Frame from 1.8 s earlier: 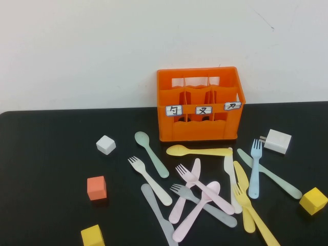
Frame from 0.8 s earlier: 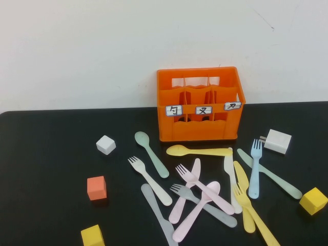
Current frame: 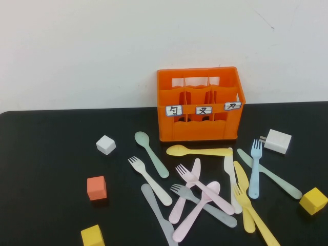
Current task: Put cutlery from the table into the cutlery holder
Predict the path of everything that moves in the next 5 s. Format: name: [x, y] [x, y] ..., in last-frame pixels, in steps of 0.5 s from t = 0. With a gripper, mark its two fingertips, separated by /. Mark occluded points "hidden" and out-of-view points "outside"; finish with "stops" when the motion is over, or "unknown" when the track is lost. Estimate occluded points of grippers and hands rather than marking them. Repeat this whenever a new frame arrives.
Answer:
robot's left gripper: outside outside outside outside [58, 223]/[58, 223] [110, 204]/[110, 204] [157, 201]/[160, 204] [149, 191]/[155, 213] [160, 198]/[157, 220] [156, 207]/[151, 227] [152, 218]/[148, 233]

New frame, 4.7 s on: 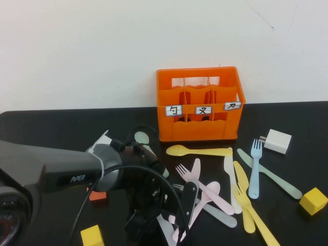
gray plastic knife: [161, 217] [166, 226] [167, 228] [167, 228] [167, 228] [162, 226] [156, 223] [152, 221] stops
robot's left gripper: [154, 213]/[149, 229] [154, 214]/[149, 231] [151, 204]/[152, 205] [145, 196]/[148, 195] [146, 211]/[164, 203] [147, 212]/[164, 204] [150, 209]/[155, 208] [140, 193]/[140, 193] [148, 187]/[148, 187] [143, 196]/[159, 193] [143, 199]/[159, 196]

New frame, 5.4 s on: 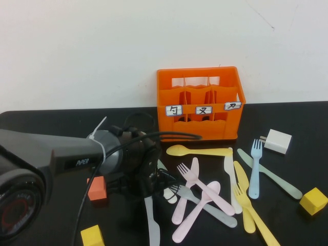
gray plastic knife: [152, 221] [144, 221] [131, 201] [150, 140] [152, 135] stops
robot's left gripper: [143, 198]/[155, 196] [140, 200]/[147, 198] [126, 163]/[134, 161] [135, 52]/[137, 51] [164, 37]/[164, 37] [141, 75]/[141, 75] [72, 127]/[72, 127] [57, 140]/[57, 140] [36, 138]/[36, 138] [36, 138]/[36, 138] [31, 145]/[31, 144]

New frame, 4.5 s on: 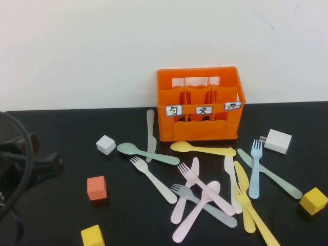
robot's left gripper: [36, 138]/[36, 138] [31, 145]/[31, 144] [3, 153]/[3, 153] outside outside outside stops

